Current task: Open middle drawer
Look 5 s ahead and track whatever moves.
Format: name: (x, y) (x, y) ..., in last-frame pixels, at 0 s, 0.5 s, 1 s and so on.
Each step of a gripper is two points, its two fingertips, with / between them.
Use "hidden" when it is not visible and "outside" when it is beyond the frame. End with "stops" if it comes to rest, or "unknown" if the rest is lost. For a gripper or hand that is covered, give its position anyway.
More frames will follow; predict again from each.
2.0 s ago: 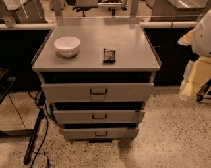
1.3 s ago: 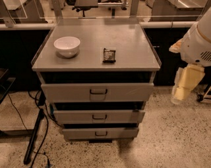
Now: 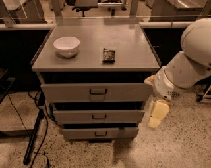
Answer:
robot gripper: (145, 81)/(151, 129) (141, 85)/(146, 133) (136, 93)/(140, 138) (134, 99)/(137, 142) (131, 102)/(132, 143) (127, 105)/(127, 144) (123, 111)/(122, 149) (123, 112)/(119, 148) (122, 112)/(117, 146) (120, 111)/(114, 143) (118, 111)/(112, 140)

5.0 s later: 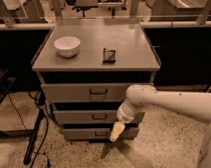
gray drawer with black handle: (99, 115) (99, 115) (99, 115) (99, 115) (99, 115) (99, 115) (99, 115) (99, 118) (99, 120) stops
robot gripper: (118, 111)/(112, 140) (117, 111)/(111, 139) (116, 110)/(110, 137) (115, 110)/(109, 136) (115, 109)/(108, 135) (113, 108)/(107, 132) (113, 110)/(107, 134) (115, 114)/(110, 139) (119, 117)/(113, 144) (120, 117)/(114, 146) (118, 114)/(112, 141)

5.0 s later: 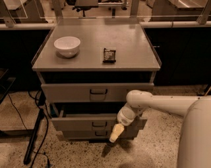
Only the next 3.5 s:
gray drawer with black handle: (99, 120) (99, 121) (99, 121) (99, 124) (99, 129) (99, 131) (99, 133) (99, 136)
robot gripper: (118, 114)/(112, 141) (117, 116)/(111, 142) (116, 117)/(110, 142) (117, 121)/(112, 144) (120, 128)/(115, 150) (127, 133)/(121, 159) (134, 138)/(127, 167) (141, 144)/(135, 167)

